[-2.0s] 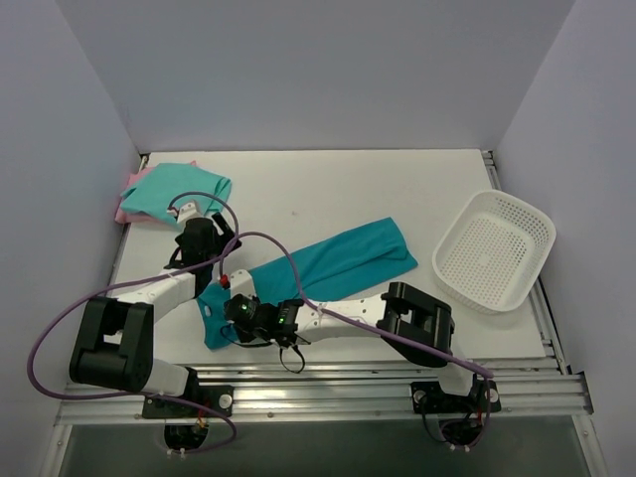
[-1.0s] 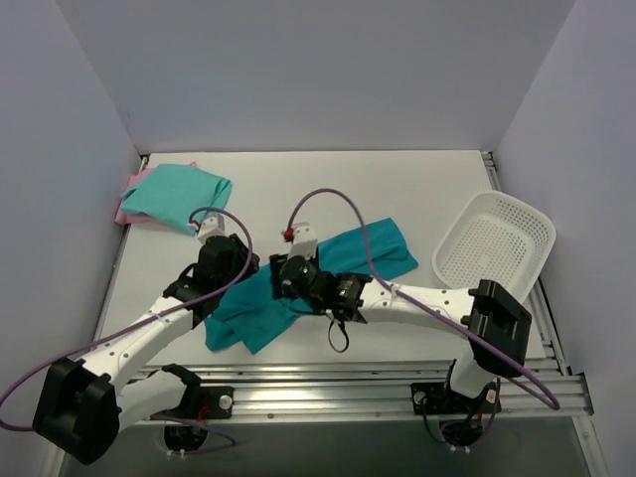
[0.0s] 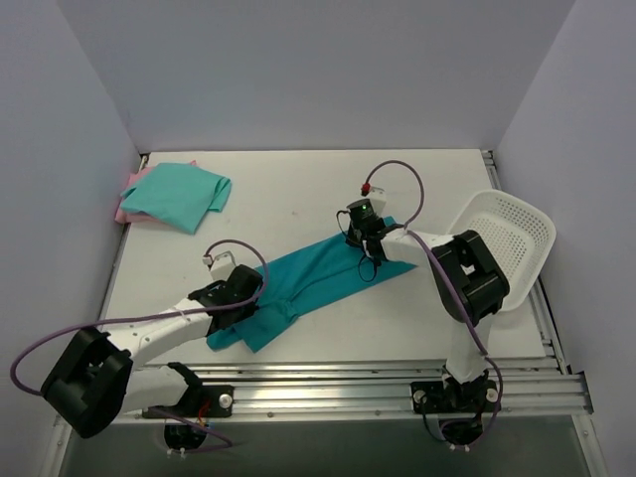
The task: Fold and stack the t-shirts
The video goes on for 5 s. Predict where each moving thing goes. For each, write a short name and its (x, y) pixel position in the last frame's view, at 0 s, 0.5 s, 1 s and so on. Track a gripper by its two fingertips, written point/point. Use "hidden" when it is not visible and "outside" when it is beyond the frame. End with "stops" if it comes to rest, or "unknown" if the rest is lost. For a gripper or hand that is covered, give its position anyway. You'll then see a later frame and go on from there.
dark teal t-shirt: (306, 279) (308, 269) (313, 258) (319, 247) (319, 247) (318, 249) (308, 244) (295, 245) (272, 276) stops
robot's left gripper: (247, 308)/(247, 308) (253, 276)/(253, 276) (262, 237)/(262, 237) (261, 208)/(261, 208) (257, 202)/(257, 202) (260, 215)/(260, 215) (271, 197)/(271, 197) (279, 175)/(279, 175) (290, 167)/(293, 165) (245, 120)/(265, 117) (230, 179)/(250, 173)
robot's right gripper: (350, 237)/(351, 237) (357, 256)/(357, 256) (339, 283)/(339, 283) (349, 260)/(350, 260) (366, 262)/(366, 262) (366, 267)/(366, 267) (364, 273)/(364, 273) (297, 279)/(297, 279) (254, 309)/(254, 309) (241, 266)/(265, 260) (275, 216)/(275, 216)

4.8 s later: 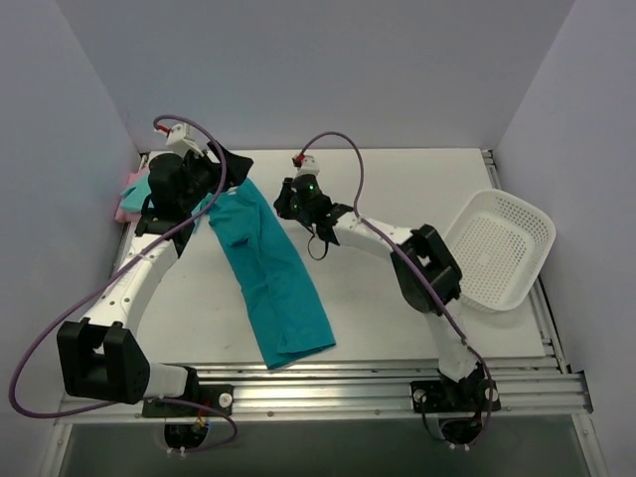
dark teal t-shirt: (271, 275) (273, 278) (273, 280) (273, 280) (273, 280) (294, 256) (303, 244) stops
robot's left gripper: (230, 165)/(251, 159) (225, 183)/(246, 178) (225, 186)/(246, 181) (228, 186)/(249, 181) (230, 186)/(250, 181) (231, 189)/(251, 184) (236, 191)/(255, 187) (238, 191)/(256, 186) (243, 208)/(258, 201) (257, 295)/(273, 287) (257, 313)/(273, 306)
robot's right gripper: (273, 206)/(274, 206) (257, 215)/(257, 215) (256, 204)/(280, 205) (253, 205)/(275, 207) (257, 211)/(257, 211) (291, 195)/(291, 195) (334, 188)/(334, 188) (316, 180)/(323, 183) (323, 199)/(348, 210) (305, 281)/(333, 287) (313, 313)/(343, 319)

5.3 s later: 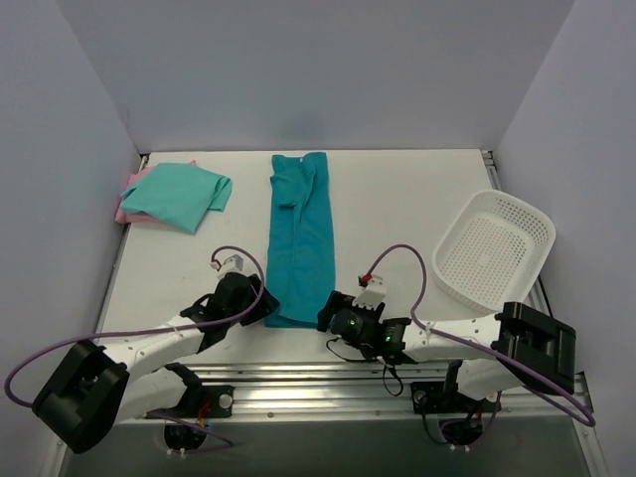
dark teal t-shirt: (302, 242) (302, 242) (300, 244) (297, 246) (294, 227) (294, 210) (291, 203) (281, 194) (275, 185) stops
robot's left gripper: (262, 311)/(278, 303) (266, 306)/(282, 299) (271, 312)/(272, 311) (267, 319)/(267, 319) (277, 269)/(277, 269) (272, 227)/(272, 227) (274, 219)/(274, 219) (251, 176)/(254, 171) (260, 175)/(270, 153) (214, 148)/(230, 122) (195, 198)/(215, 175)
robot's right gripper: (320, 316)/(347, 322) (326, 315)/(329, 316) (329, 315)/(329, 315) (338, 318)/(338, 318) (311, 262)/(311, 262) (316, 208)/(317, 209) (303, 203)/(332, 212) (327, 170)/(360, 185) (348, 196)/(380, 211) (303, 214)/(335, 224) (248, 246)/(271, 252)

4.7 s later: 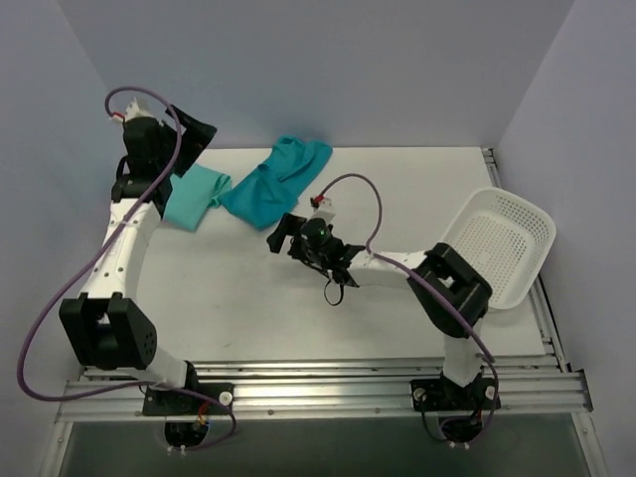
dark teal t-shirt: (275, 185) (275, 185) (275, 185) (275, 185) (275, 185) (276, 188) (282, 198) (294, 211) stops
robot's left gripper: (195, 155)/(214, 131) (182, 192)/(203, 170) (184, 199)/(204, 177) (187, 199)/(206, 178) (188, 202)/(207, 180) (189, 202)/(208, 181) (196, 216)/(213, 194) (245, 259)/(266, 243) (245, 286)/(265, 267) (262, 255)/(279, 236) (268, 256)/(270, 253)
robot's right gripper: (269, 241)/(296, 247) (243, 239)/(264, 247) (251, 213)/(274, 223) (253, 224)/(276, 234) (248, 218)/(269, 227) (265, 222)/(265, 222) (296, 244)/(296, 244) (315, 246)/(342, 256) (326, 261)/(346, 269) (320, 256)/(333, 261) (319, 257)/(319, 257)

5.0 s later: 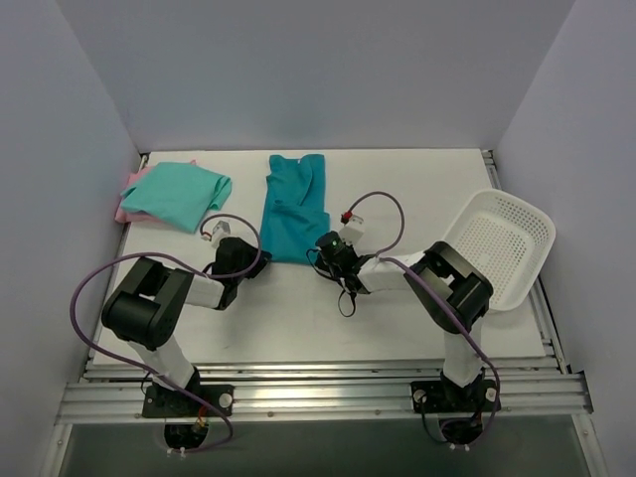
dark teal t-shirt: (295, 212) (298, 225) (294, 239) (288, 230) (285, 223) (281, 203) (281, 195) stops
robot's left gripper: (269, 256)/(270, 255) (273, 270)/(273, 270) (264, 271)/(264, 271) (258, 246)/(258, 246) (256, 229)/(256, 229) (252, 165)/(265, 151) (229, 160)/(244, 139) (246, 210)/(258, 188) (272, 162)/(292, 152) (258, 207)/(271, 185) (284, 227)/(291, 200)
robot's right gripper: (319, 257)/(319, 257) (328, 276)/(328, 276) (329, 282)/(329, 282) (314, 243)/(314, 243) (314, 223)/(314, 223) (291, 160)/(317, 171) (317, 152)/(344, 164) (334, 184)/(363, 196) (366, 177)/(395, 193) (361, 189)/(390, 205) (364, 194)/(393, 210)

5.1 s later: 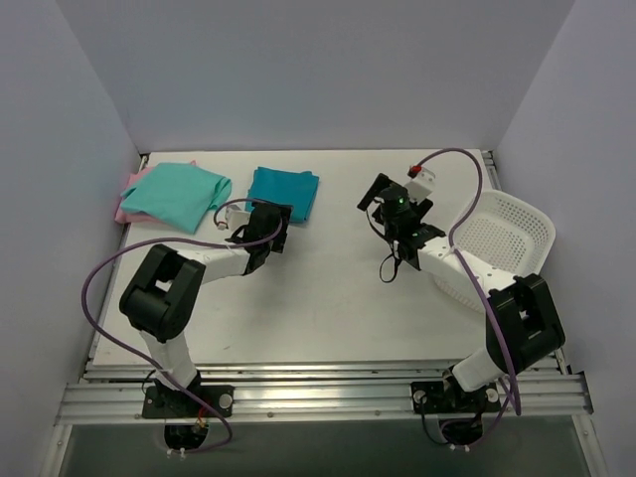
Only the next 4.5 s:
dark teal t-shirt: (281, 195) (282, 195) (284, 187) (275, 169) (244, 165) (202, 177) (168, 191) (166, 200) stops
robot's left gripper: (285, 233)/(291, 206) (280, 235)/(286, 209) (283, 205)/(283, 202) (264, 177)/(264, 176) (234, 169)/(234, 168) (184, 165)/(184, 164) (148, 199)/(148, 198) (155, 223)/(157, 217) (128, 204)/(135, 184) (138, 210)/(158, 182)
robot's right gripper: (368, 196)/(396, 212) (373, 200)/(400, 216) (376, 198)/(403, 214) (380, 198)/(406, 216) (379, 195)/(405, 213) (375, 194)/(399, 211) (364, 201)/(389, 217) (360, 208)/(385, 223) (354, 198)/(382, 213) (341, 214)/(372, 226)

